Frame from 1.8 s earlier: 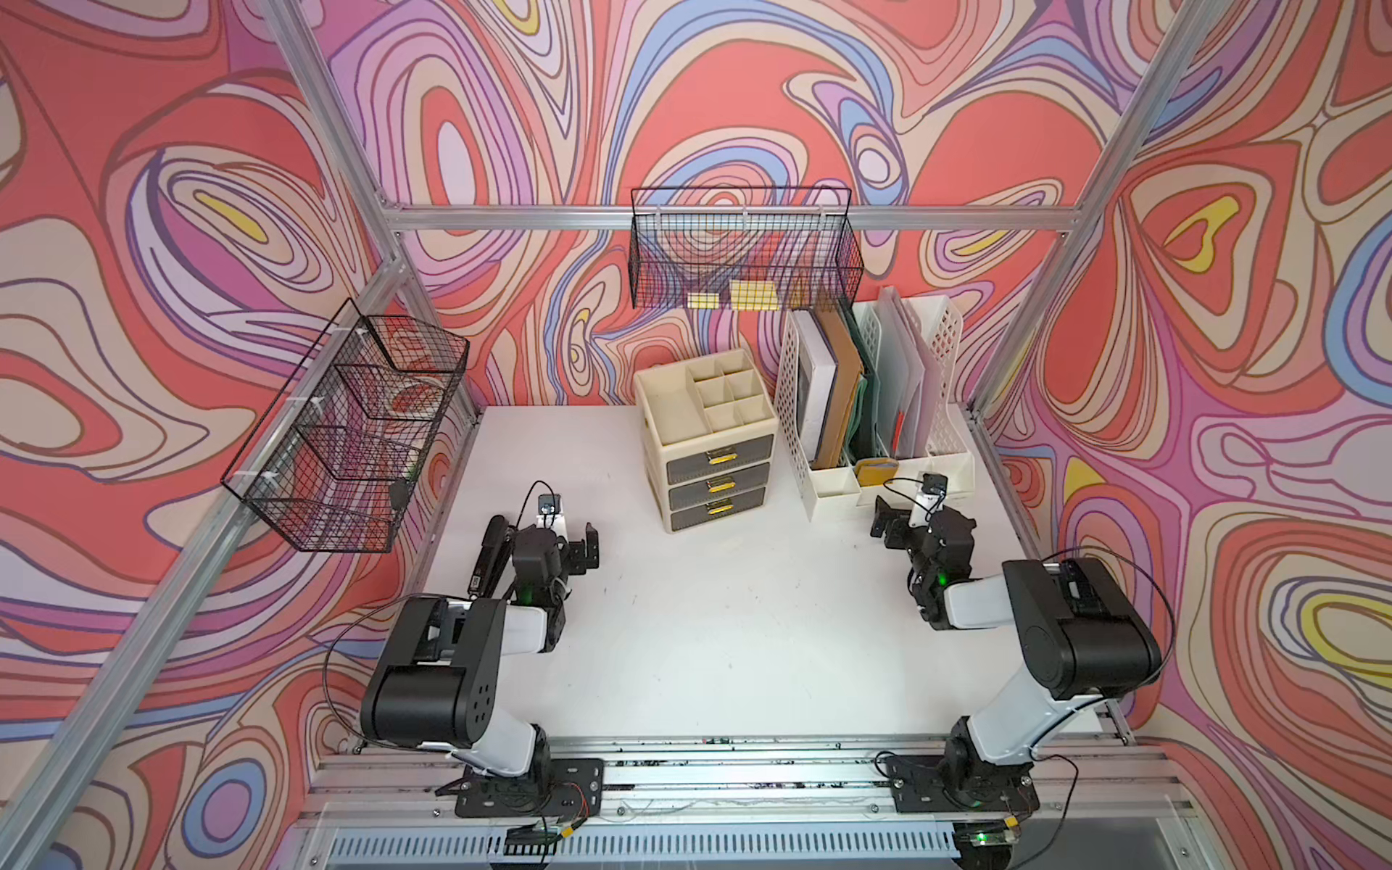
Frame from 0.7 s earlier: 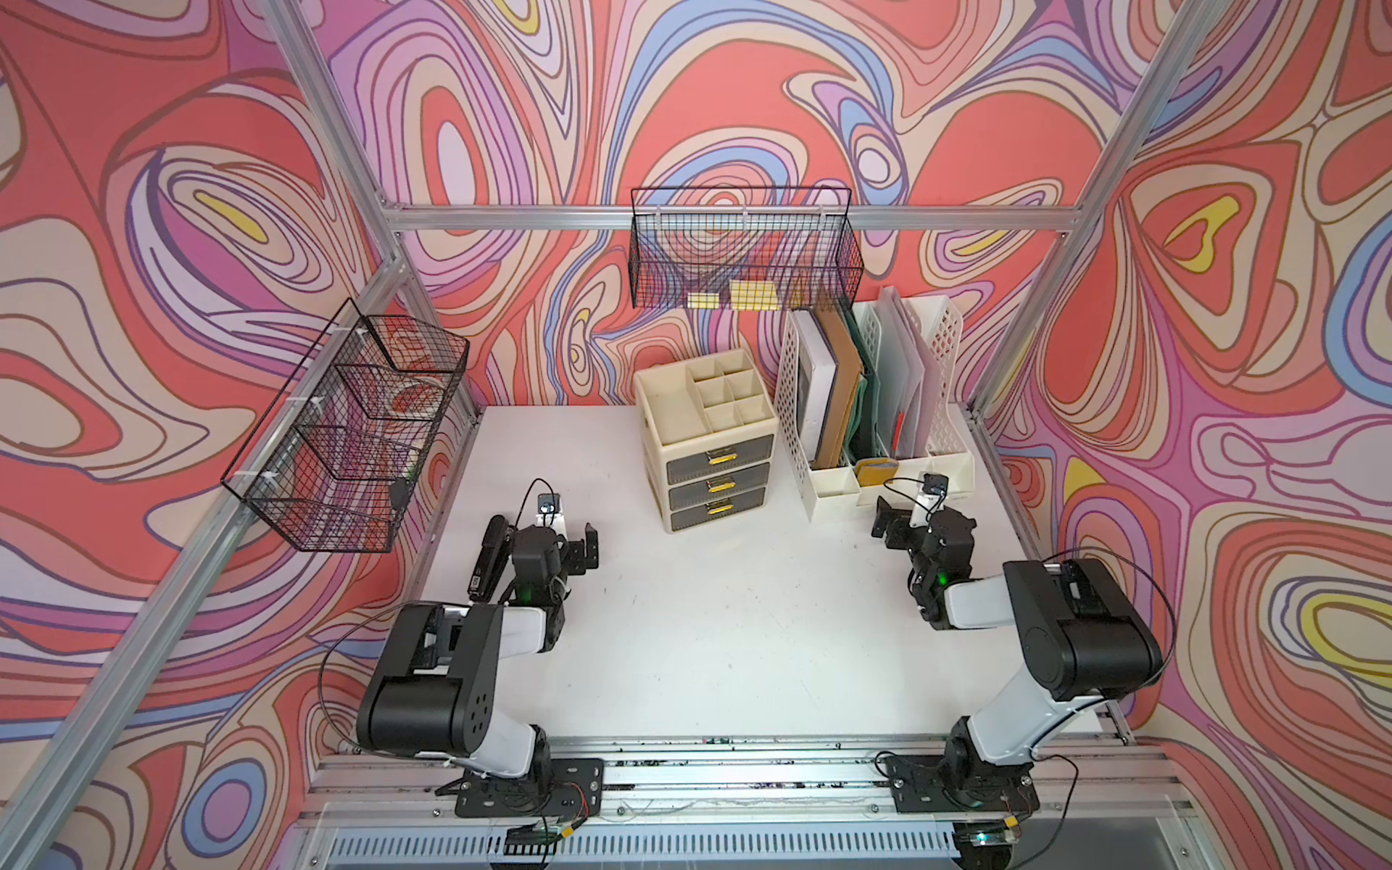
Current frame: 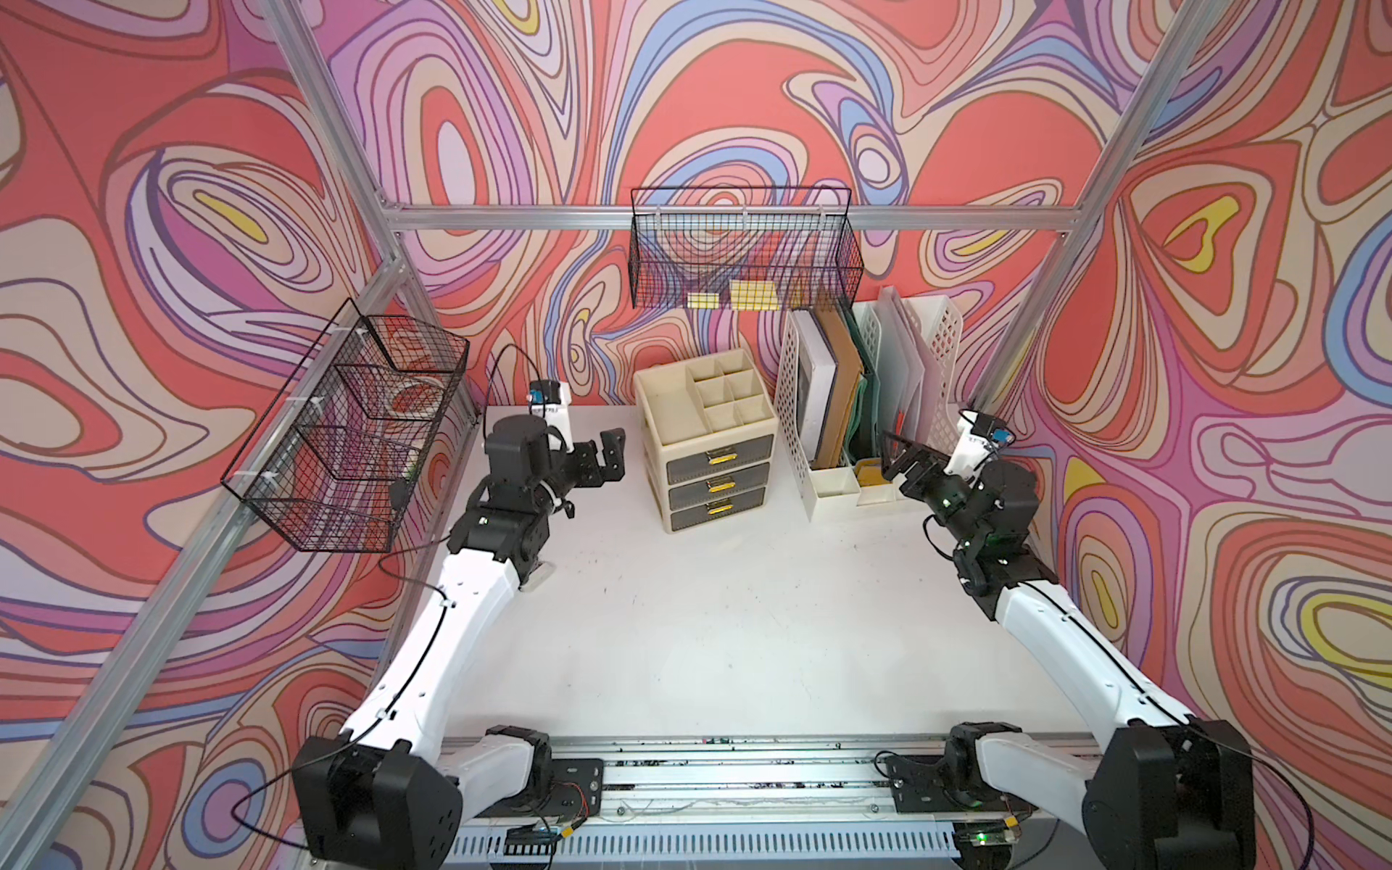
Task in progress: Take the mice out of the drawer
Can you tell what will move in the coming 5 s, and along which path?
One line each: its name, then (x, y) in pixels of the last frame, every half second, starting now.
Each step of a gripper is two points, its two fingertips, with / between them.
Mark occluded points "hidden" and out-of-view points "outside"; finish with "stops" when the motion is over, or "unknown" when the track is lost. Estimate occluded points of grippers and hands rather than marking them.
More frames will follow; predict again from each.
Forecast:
robot's left gripper: (569, 436)/(625, 434) (619, 470)/(664, 487) (607, 502)/(652, 526) stops
robot's right gripper: (878, 434)/(913, 450) (782, 463)/(793, 484) (743, 462)/(746, 476) (726, 455)/(727, 466) (725, 454)/(727, 465) (719, 458)/(720, 470) (716, 457)/(717, 468) (715, 453)/(716, 463) (717, 450)/(717, 461) (719, 453)/(719, 459) (727, 463)/(727, 469)

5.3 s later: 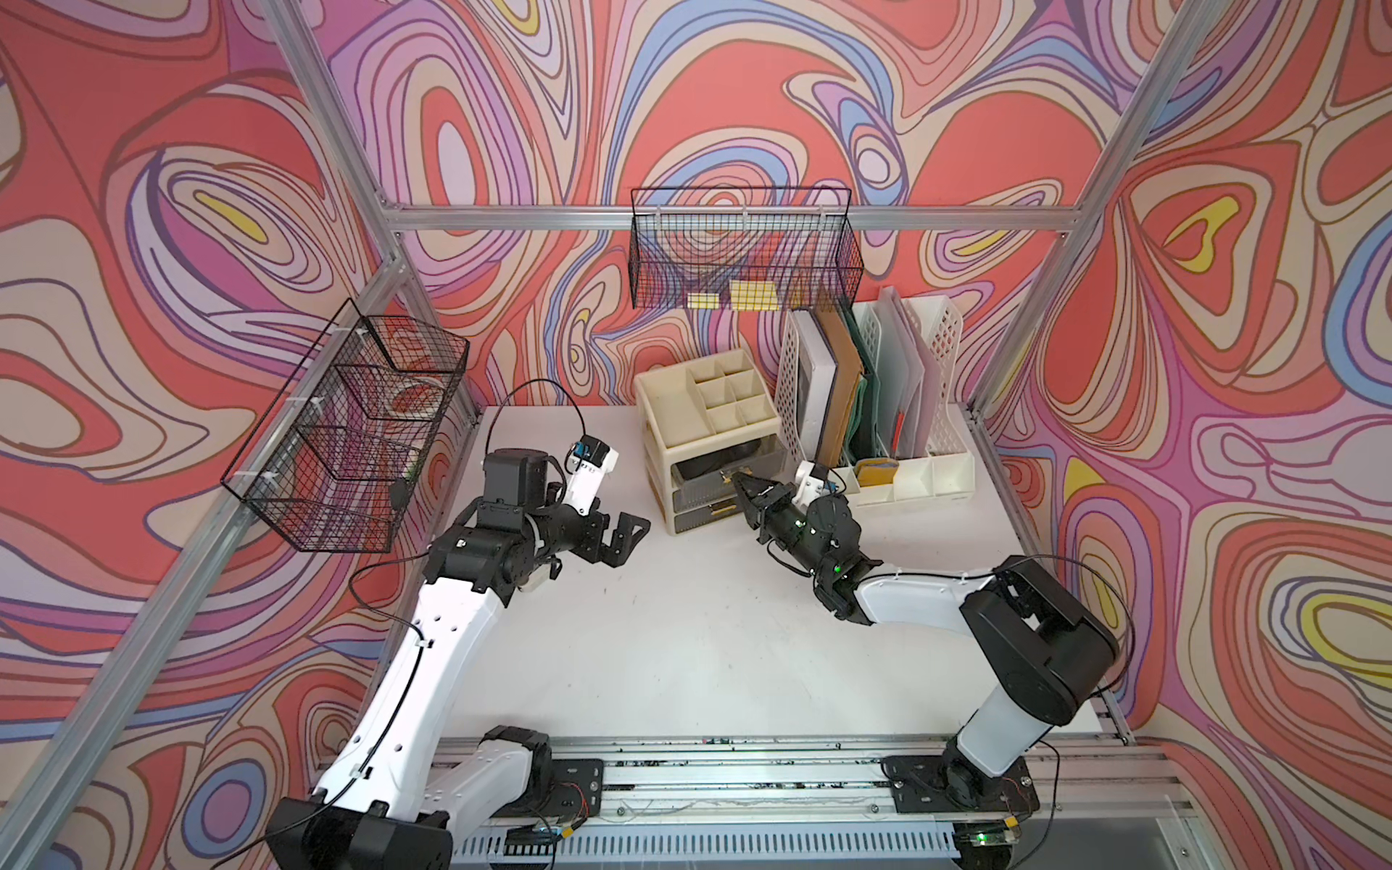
translucent grey drawer with yellow handle: (722, 461) (731, 472) (739, 483) stops
black computer mouse: (698, 463) (709, 476) (720, 489) (724, 495) stops
black computer mouse: (735, 444) (744, 450) (750, 459) stops
robot's left gripper: (600, 503)/(648, 526) (600, 502)/(648, 526) (601, 504)/(648, 528) (614, 479)/(660, 504) (682, 454)/(723, 487) (720, 453)/(752, 479) (721, 465)/(746, 486) (721, 472)/(751, 495) stops
robot's right gripper: (736, 474)/(735, 479) (748, 489)/(748, 494) (761, 505)/(762, 511) (764, 515)/(764, 521) (774, 510)/(780, 532) (780, 523)/(811, 533) (800, 542)/(844, 527) (802, 553)/(848, 535) (804, 549)/(851, 532) stops

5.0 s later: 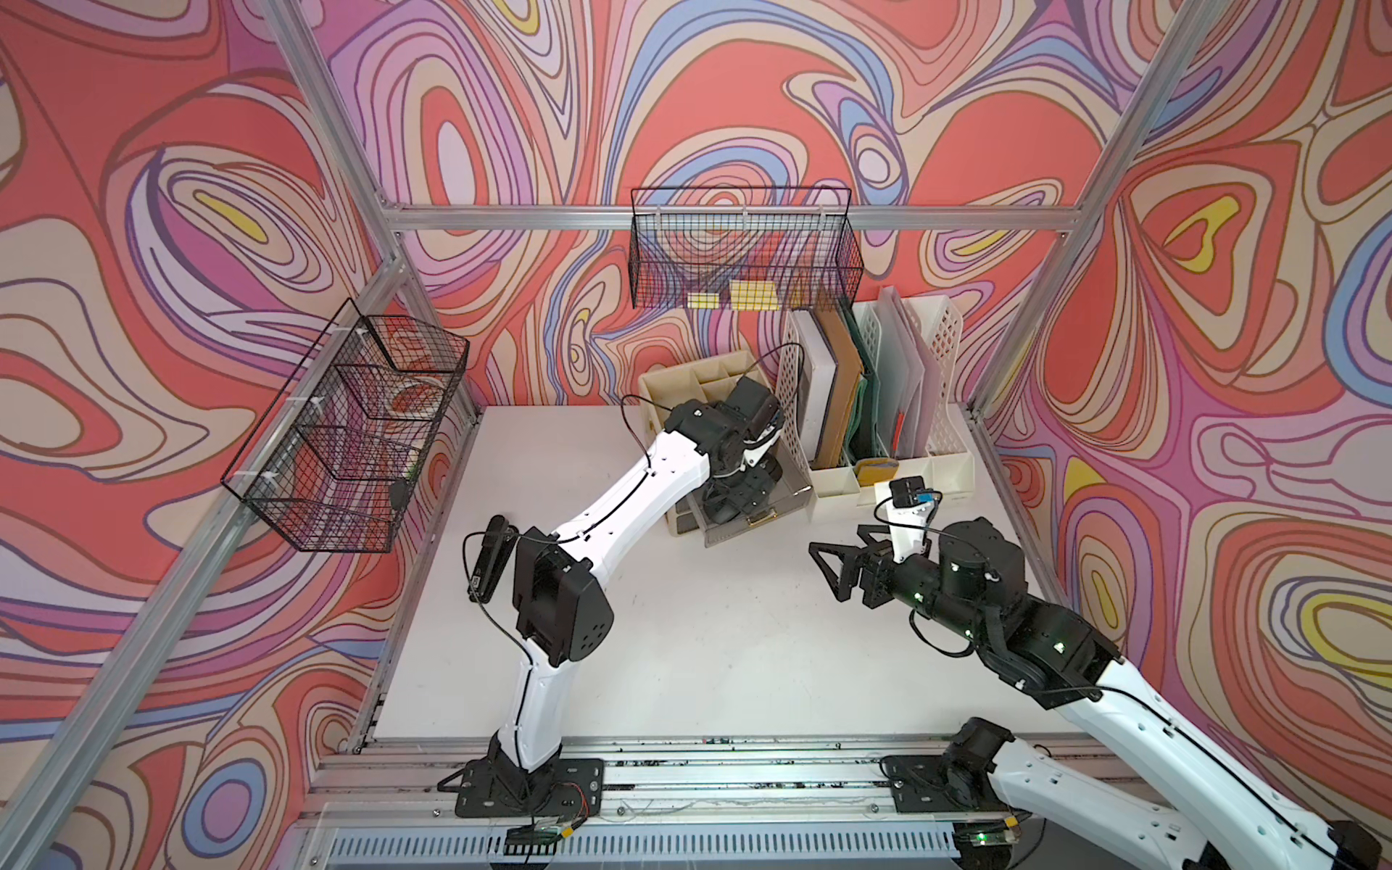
black computer mouse: (726, 500) (726, 500) (726, 500) (724, 498) (709, 499) (671, 539) (621, 629) (617, 657) (623, 671) stops
robot's left gripper: (720, 471)/(757, 501) (728, 478)/(756, 502) (729, 480)/(753, 499) (725, 479)/(750, 499) (726, 456)/(754, 478) (667, 503)/(700, 520) (610, 601)/(644, 611) (610, 628)/(644, 634) (613, 648)/(646, 653) (615, 646)/(648, 651) (614, 624)/(665, 632)
robot's right gripper: (811, 547)/(859, 531) (814, 547)/(862, 531) (813, 547)/(861, 532) (811, 549)/(859, 533) (808, 553)/(854, 535) (804, 577)/(838, 545) (805, 611)/(827, 570) (804, 624)/(825, 584) stops

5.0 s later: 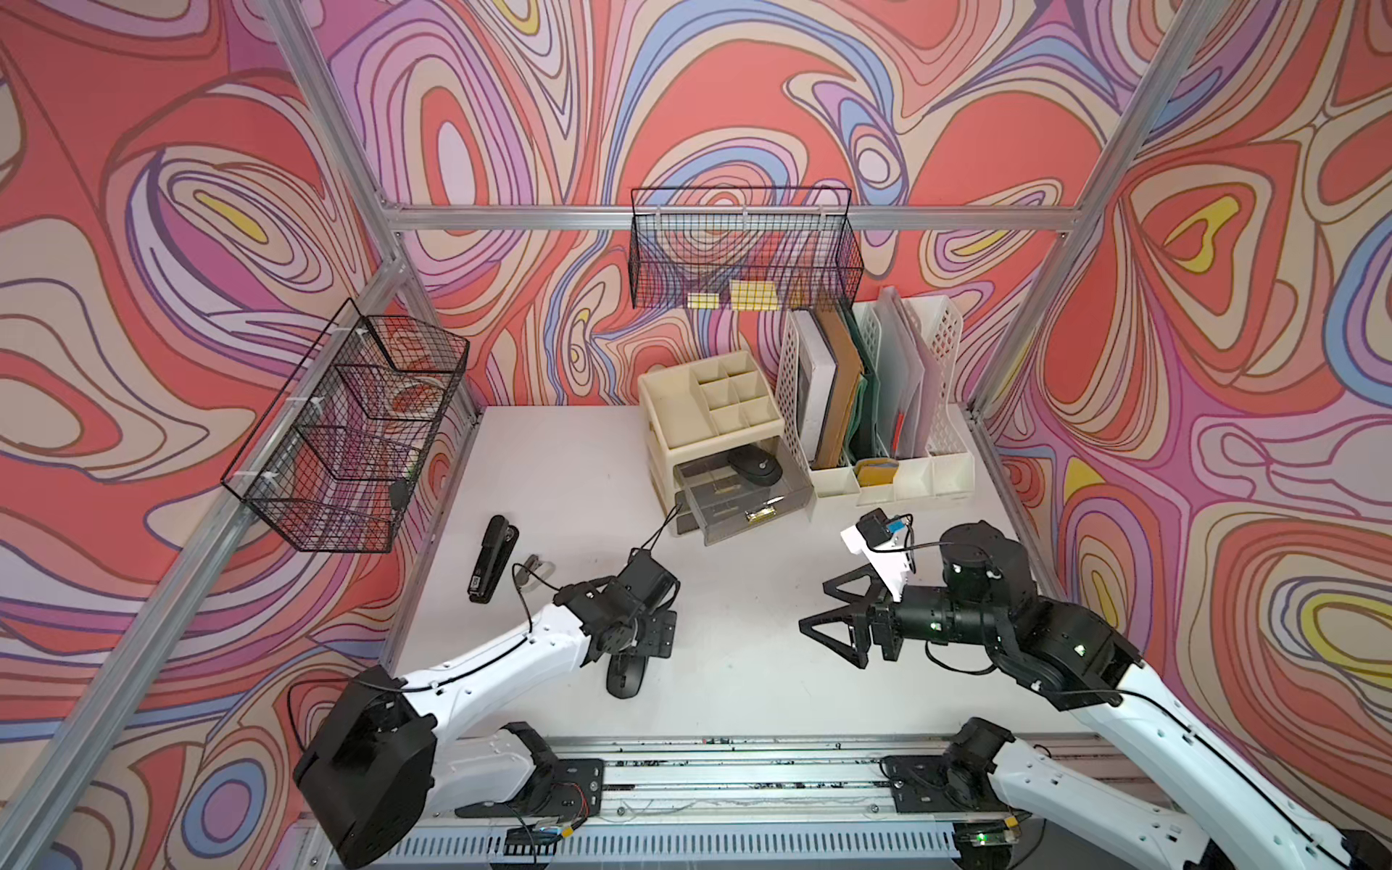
robot's left gripper: (614, 624)/(665, 632) (648, 530)/(696, 540) (738, 469)/(744, 471) (770, 468)/(772, 469) (775, 458)/(777, 459) (772, 448)/(774, 450) (767, 446)/(769, 448) (760, 464)/(762, 466) (755, 461)/(758, 463) (735, 472)/(737, 474) (731, 487)/(733, 489)
robot's right gripper: (801, 626)/(824, 589) (814, 588)/(848, 555) (867, 565)/(913, 537) (880, 567)/(930, 542) (876, 567)/(926, 543) (873, 569)/(922, 546) (874, 572)/(923, 548) (869, 573)/(918, 549) stops

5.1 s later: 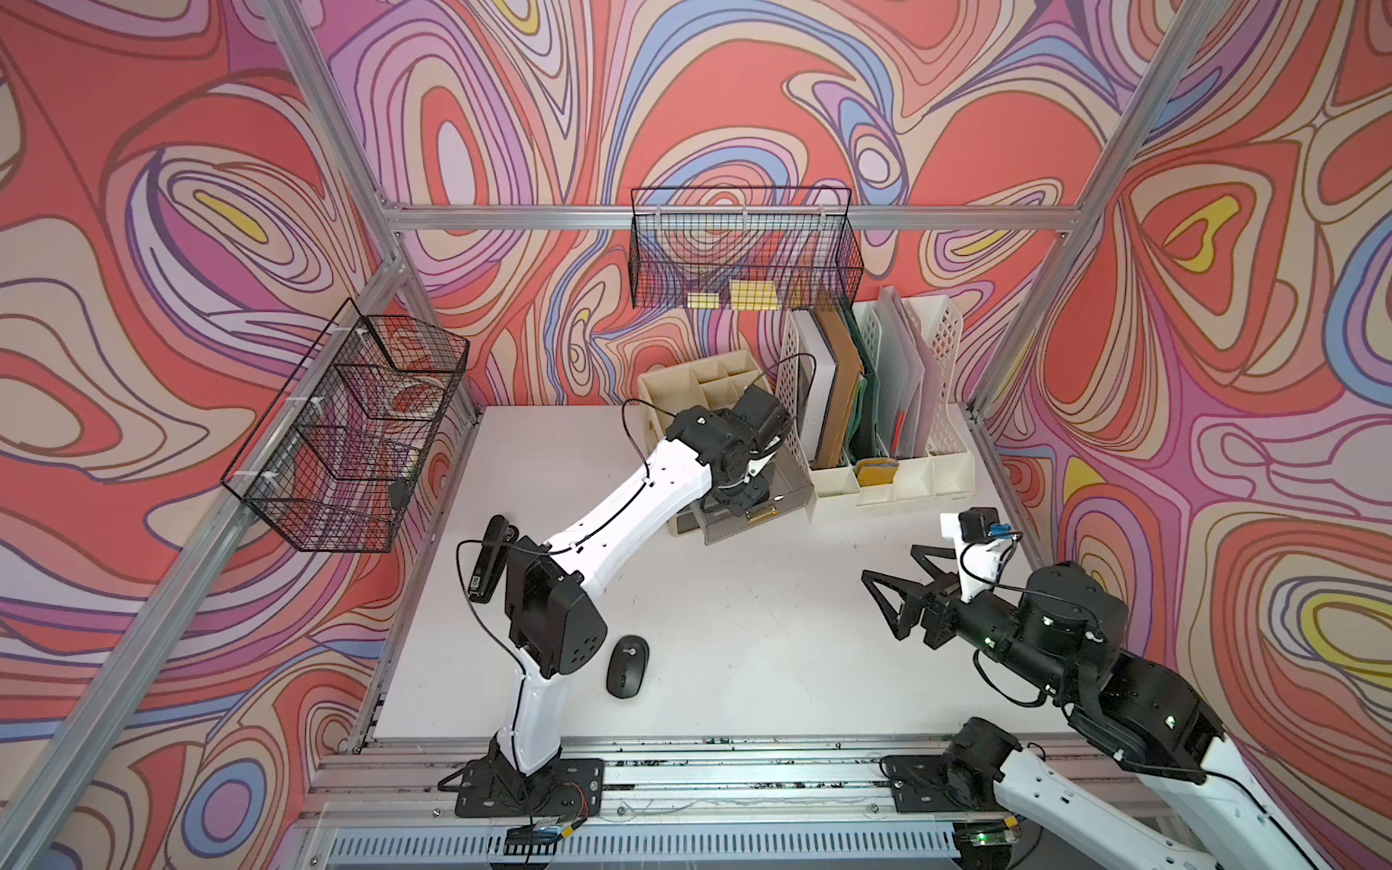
robot's left gripper: (733, 490)/(734, 492) (744, 502)/(745, 504) (785, 481)/(787, 483) (783, 464)/(785, 466) (773, 452)/(775, 454) (756, 453)/(758, 455) (747, 461)/(749, 463) (741, 475)/(743, 477) (748, 467)/(763, 482) (754, 461)/(780, 491) (755, 466)/(781, 494)

